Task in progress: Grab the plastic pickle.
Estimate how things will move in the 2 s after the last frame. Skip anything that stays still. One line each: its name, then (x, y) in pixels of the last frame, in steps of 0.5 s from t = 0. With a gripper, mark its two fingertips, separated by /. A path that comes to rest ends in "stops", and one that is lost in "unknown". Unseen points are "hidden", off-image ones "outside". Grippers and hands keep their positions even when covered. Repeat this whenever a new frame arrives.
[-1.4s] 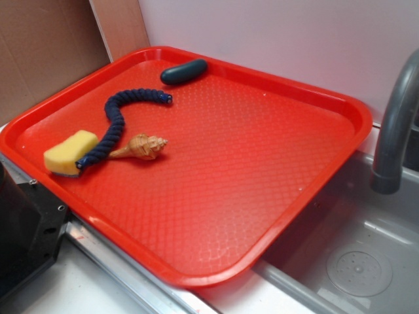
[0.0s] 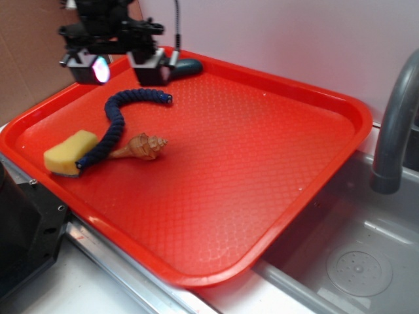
robot's right gripper: (106, 80)/(155, 79) (149, 73)/(181, 84) (182, 62)/(204, 82) (167, 48)/(185, 65) (177, 69)/(194, 86)

